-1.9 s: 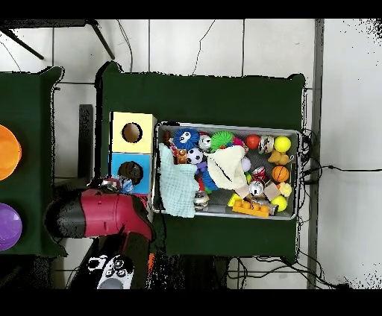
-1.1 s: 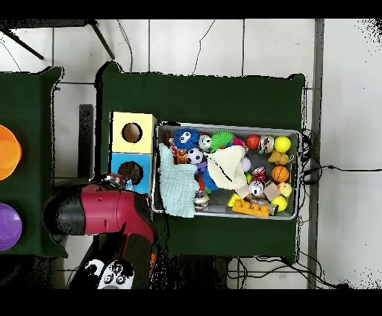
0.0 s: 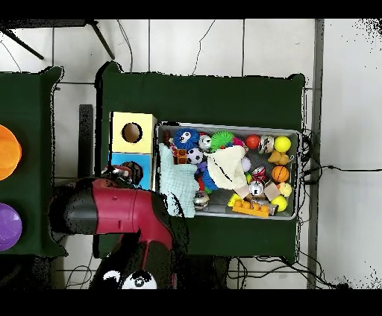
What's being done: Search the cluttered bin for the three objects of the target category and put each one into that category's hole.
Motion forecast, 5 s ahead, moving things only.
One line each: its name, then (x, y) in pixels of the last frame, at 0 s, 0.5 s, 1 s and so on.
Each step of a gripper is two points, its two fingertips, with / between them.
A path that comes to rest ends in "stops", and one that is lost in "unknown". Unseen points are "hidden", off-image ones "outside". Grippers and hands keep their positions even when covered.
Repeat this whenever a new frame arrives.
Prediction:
gripper: (129, 176)/(129, 176) (145, 184)/(146, 183) (145, 187)/(150, 173) (140, 178)/(146, 165) (138, 173)/(143, 160) (135, 167)/(140, 154) (134, 163)/(139, 149) (138, 168)/(143, 154) (139, 168)/(144, 154) (135, 167)/(139, 153) (134, 162)/(139, 149)

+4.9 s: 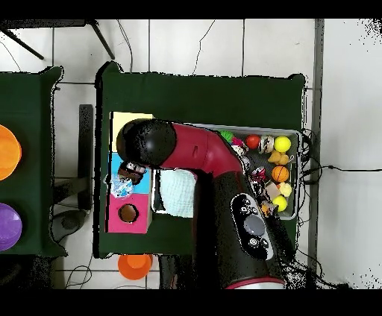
gripper: (134, 163)/(138, 150) (135, 157)/(140, 144) (136, 152)/(140, 139) (134, 146)/(139, 133) (134, 145)/(138, 132) (131, 151)/(136, 139) (130, 156)/(134, 144) (126, 157)/(130, 145) (123, 161)/(127, 149) (124, 171)/(128, 159) (128, 176)/(132, 164)

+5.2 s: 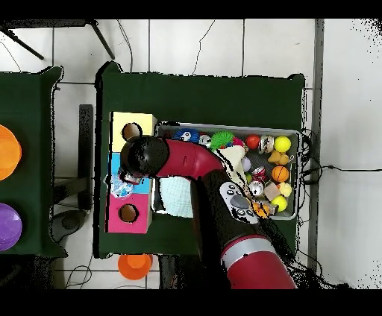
gripper: (130, 176)/(133, 164) (130, 177)/(133, 165) (130, 178)/(133, 166) (130, 181)/(133, 169) (130, 186)/(133, 174) (130, 186)/(133, 176) (131, 181)/(131, 181) (132, 181)/(132, 181) (132, 181)/(132, 181) (135, 174)/(135, 174) (139, 175)/(139, 175)

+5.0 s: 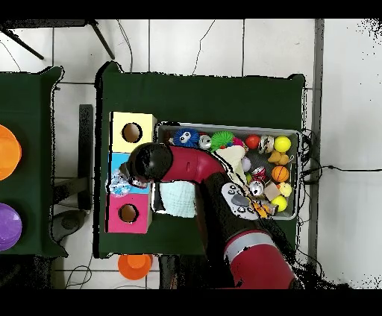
gripper: (138, 175)/(138, 175) (140, 173)/(140, 173) (139, 166)/(139, 166) (130, 171)/(134, 158) (129, 171)/(133, 158) (127, 166)/(132, 153) (127, 162)/(131, 149) (123, 167)/(127, 155) (120, 169)/(124, 156) (119, 170)/(123, 157) (115, 173)/(119, 160)

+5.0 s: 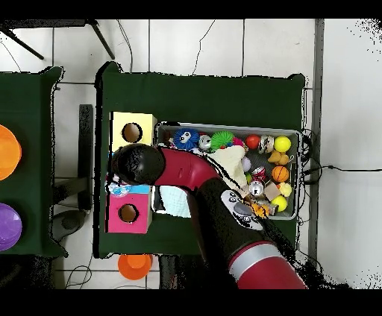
gripper: (115, 173)/(119, 160) (115, 175)/(118, 162) (112, 179)/(116, 166) (114, 179)/(116, 170) (115, 177)/(115, 177) (115, 177)/(115, 177) (122, 174)/(122, 174) (140, 173)/(140, 173) (141, 173)/(141, 173) (141, 173)/(141, 173) (143, 163)/(143, 163)

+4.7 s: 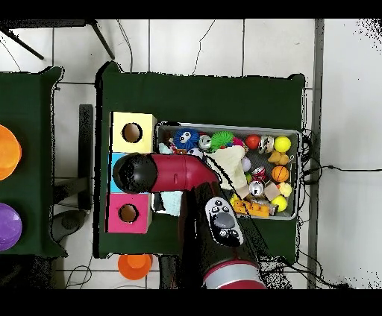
gripper: (141, 172)/(141, 172) (143, 158)/(143, 158) (143, 149)/(143, 149) (143, 157)/(143, 157) (141, 169)/(141, 169) (133, 177)/(133, 177) (125, 175)/(125, 175) (122, 178)/(122, 178) (121, 180)/(121, 180) (118, 181)/(118, 181) (118, 181)/(118, 181)

